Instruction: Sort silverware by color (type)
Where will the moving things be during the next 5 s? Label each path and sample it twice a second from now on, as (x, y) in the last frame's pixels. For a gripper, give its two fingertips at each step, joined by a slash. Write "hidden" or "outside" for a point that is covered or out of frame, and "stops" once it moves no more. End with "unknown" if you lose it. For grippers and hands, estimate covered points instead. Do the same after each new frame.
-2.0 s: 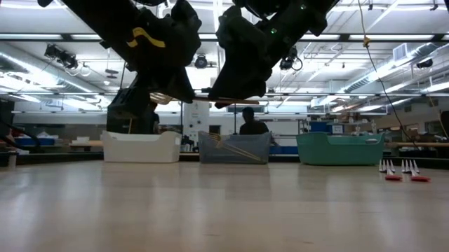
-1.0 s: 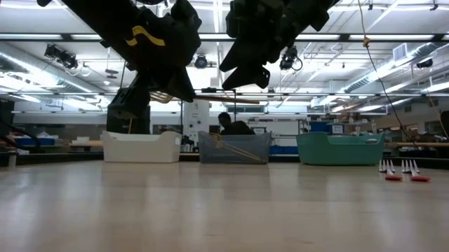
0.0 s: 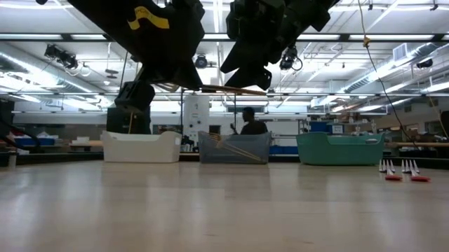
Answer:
gold fork: (208, 88) (210, 86) (211, 86) (214, 86) (217, 85) (220, 84) (228, 84) (235, 85) (234, 87) (232, 90) (230, 92)
robot's left gripper: (200, 84)/(198, 88) (202, 83)/(200, 86) (202, 82)/(200, 86) (205, 82)/(204, 85) (206, 82)/(204, 85) (211, 83)/(210, 87) (220, 79)/(218, 82) (228, 79)/(226, 85) (225, 69)/(221, 85) (194, 88)/(188, 103) (178, 94)/(170, 108)
robot's right gripper: (223, 70)/(225, 89) (226, 71)/(228, 90) (227, 70)/(229, 90) (227, 72)/(229, 91) (229, 73)/(231, 92) (226, 74)/(229, 91) (228, 86)/(229, 92) (231, 93)/(232, 94) (235, 100)/(236, 101) stops

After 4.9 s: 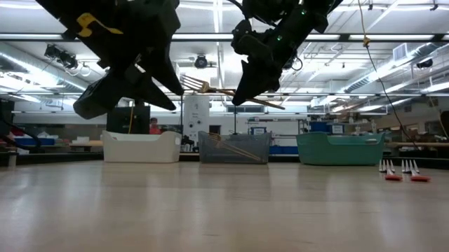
gold fork: (231, 92) (229, 91) (228, 91) (224, 91) (222, 96) (222, 101) (222, 101) (220, 110) (220, 115) (226, 119) (235, 127)
robot's left gripper: (181, 93)/(174, 108) (159, 75)/(153, 87) (149, 67)/(144, 75) (144, 71)/(141, 73) (140, 56)/(132, 47) (140, 31)/(128, 21) (143, 32)/(132, 24) (146, 45)/(137, 38) (147, 48)/(137, 41) stops
robot's right gripper: (234, 103)/(235, 104) (232, 101)/(233, 102) (231, 101)/(232, 102) (232, 102)/(232, 103) (218, 108)/(219, 108) (224, 111)/(226, 112) (219, 104)/(221, 105) (220, 114)/(221, 114) (222, 121)/(223, 121) (227, 123)/(228, 123) (240, 133)/(241, 133)

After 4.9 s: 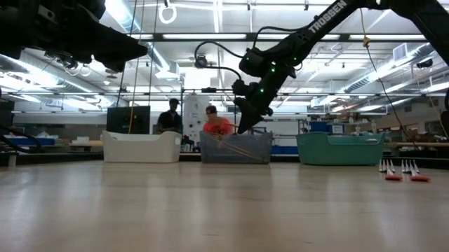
gold fork: (235, 127) (237, 129) (239, 134) (241, 147) stops
robot's left gripper: (146, 50)/(137, 43) (146, 50)/(137, 43) (146, 50)/(137, 43) (146, 50)/(137, 43) (146, 50)/(137, 43) (146, 51)/(137, 44) (146, 49)/(137, 42) (146, 49)/(137, 42) (146, 51)/(137, 44) (145, 54)/(136, 47) (143, 63)/(133, 57)
robot's right gripper: (239, 132)/(240, 132) (241, 137)/(242, 136) (240, 137)/(241, 137) (239, 137)/(242, 137) (238, 136)/(242, 136) (236, 135)/(240, 136) (230, 127)/(234, 128) (228, 123)/(232, 124) (227, 133)/(231, 133) (228, 143)/(232, 142) (218, 120)/(222, 122)

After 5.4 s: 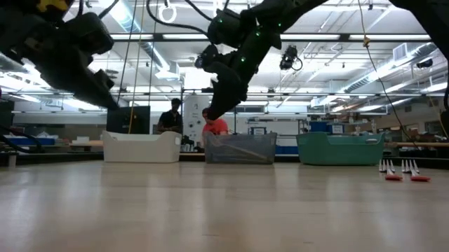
robot's left gripper: (117, 108)/(107, 102) (64, 121)/(46, 113) outside outside outside outside outside outside outside outside outside
robot's right gripper: (209, 118)/(212, 119) (200, 120)/(202, 121) (198, 119)/(201, 119) (195, 116)/(198, 117) (193, 114)/(197, 115) stops

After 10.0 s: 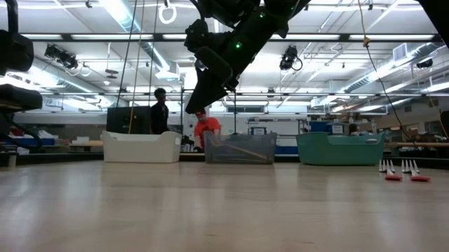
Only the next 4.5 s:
teal-handled fork: hidden hidden (10, 156) (48, 139) (83, 124) (102, 116) (115, 111) (125, 110) (137, 112) (146, 117)
robot's left gripper: outside outside outside (44, 138)/(42, 139) (86, 122)/(85, 123) (99, 113)/(98, 114) (115, 106)/(114, 107) (121, 103)/(120, 104) (132, 107)/(131, 108) (138, 114)/(138, 115)
robot's right gripper: (188, 111)/(191, 111) (185, 109)/(189, 109) (185, 109)/(189, 109) (185, 108)/(189, 110) (209, 123)/(213, 121) (218, 123)/(221, 121) (222, 105)/(224, 103) (225, 101)/(227, 98) (237, 111)/(238, 108) (248, 104)/(250, 101)

